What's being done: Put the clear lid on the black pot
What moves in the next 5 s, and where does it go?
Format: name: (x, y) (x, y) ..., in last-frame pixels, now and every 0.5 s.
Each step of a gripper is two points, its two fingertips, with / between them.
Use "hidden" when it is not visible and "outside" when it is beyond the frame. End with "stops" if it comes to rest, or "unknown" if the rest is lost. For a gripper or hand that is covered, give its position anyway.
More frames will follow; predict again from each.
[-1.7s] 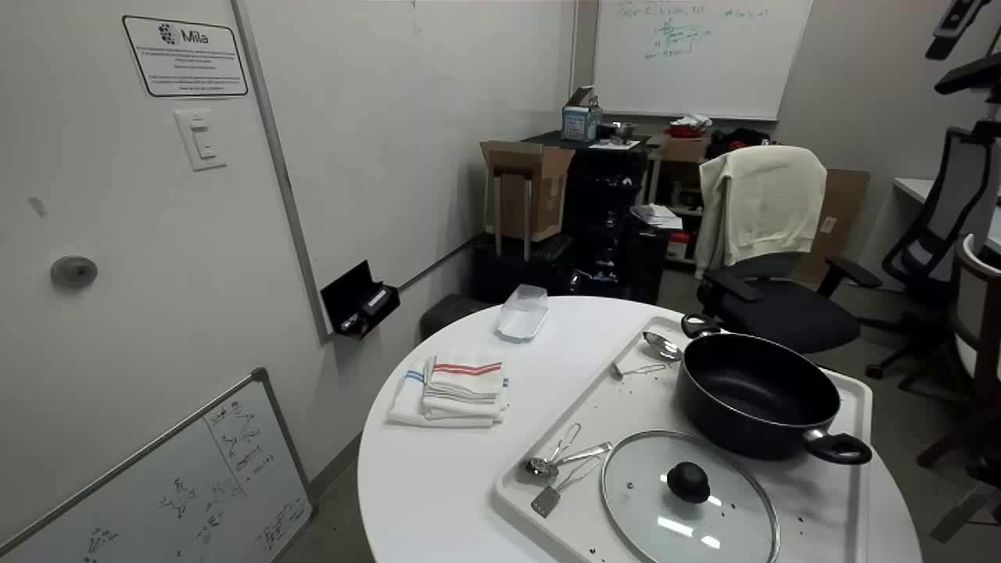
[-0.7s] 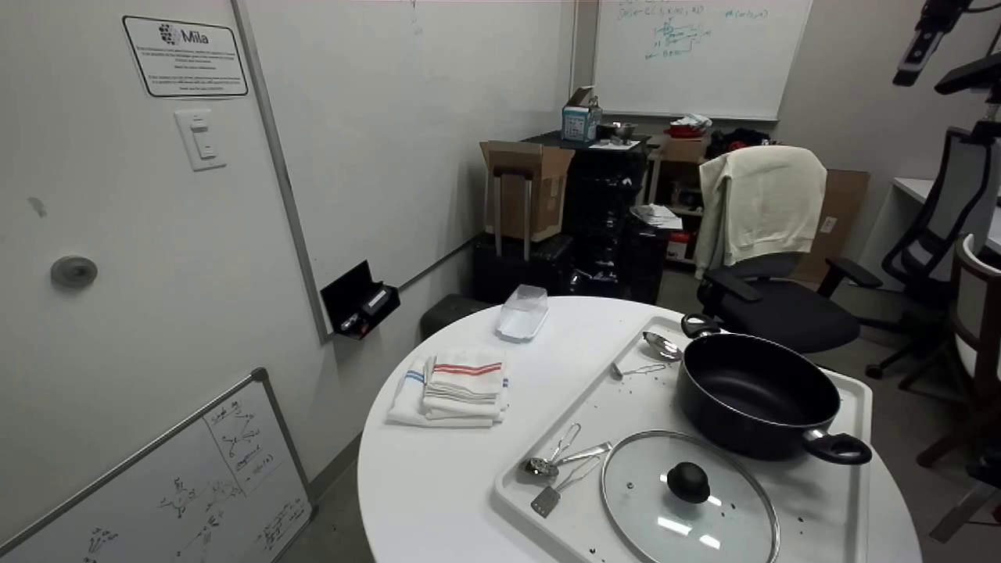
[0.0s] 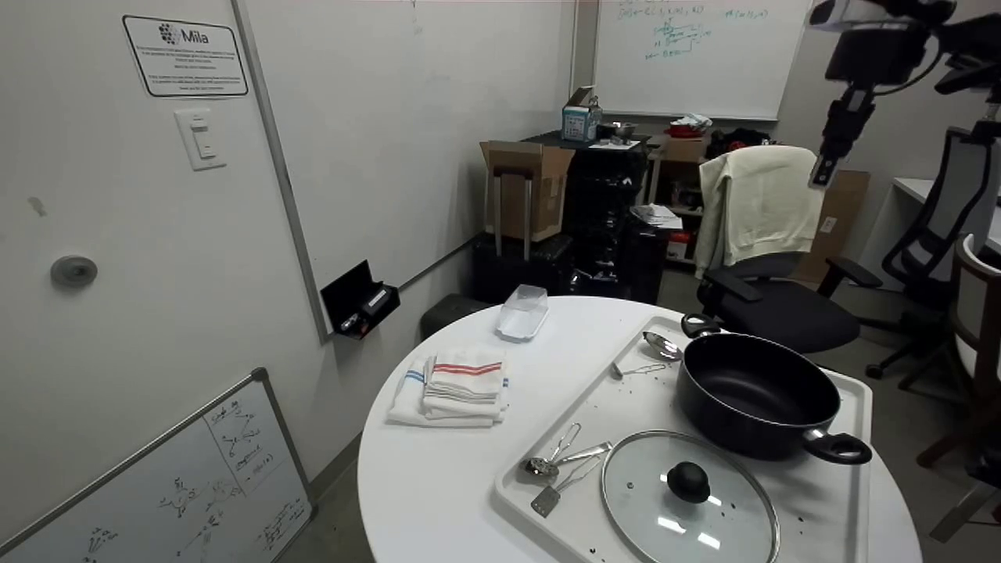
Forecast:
gripper: (818, 179)/(815, 190) (771, 265)/(772, 294) (742, 335)/(745, 374) (721, 386)/(725, 433) (714, 426)/(720, 477) (701, 437)/(706, 489) (693, 440)/(697, 492) (695, 445)/(699, 496) (692, 459)/(694, 489) stops

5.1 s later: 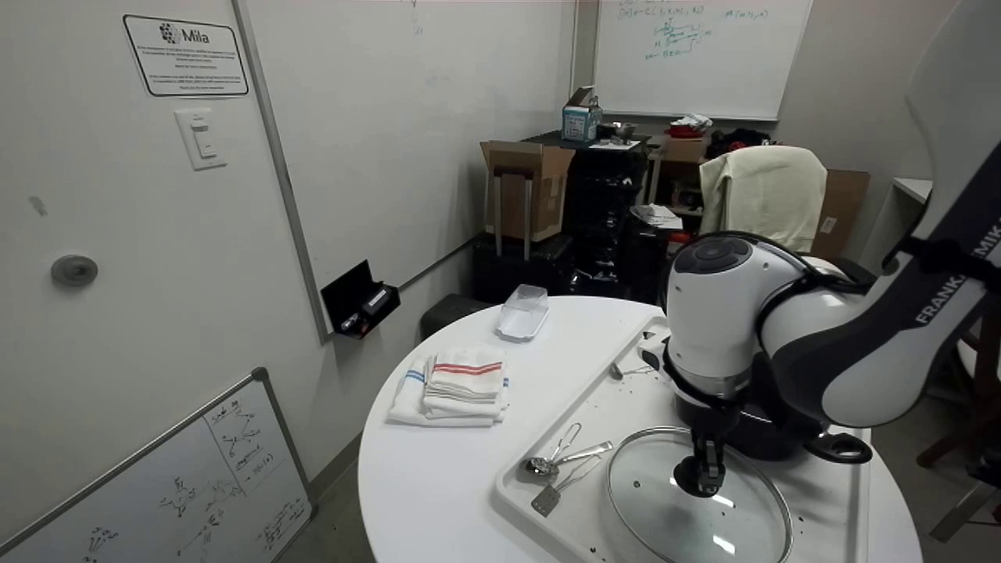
clear glass lid with black knob: (699, 497) (714, 490) (724, 480) (731, 459) (738, 424) (744, 390) (751, 362) (755, 355) (758, 359) (762, 363) (764, 366)
gripper: (700, 457)/(704, 485) (714, 446)/(720, 475) (722, 434)/(731, 464) (730, 409)/(737, 438) (734, 376)/(736, 400) (746, 343)/(743, 363) (762, 329)/(754, 345) (768, 323)/(754, 336) (770, 329)/(754, 341) (774, 336)/(756, 347) (778, 337)/(758, 346)

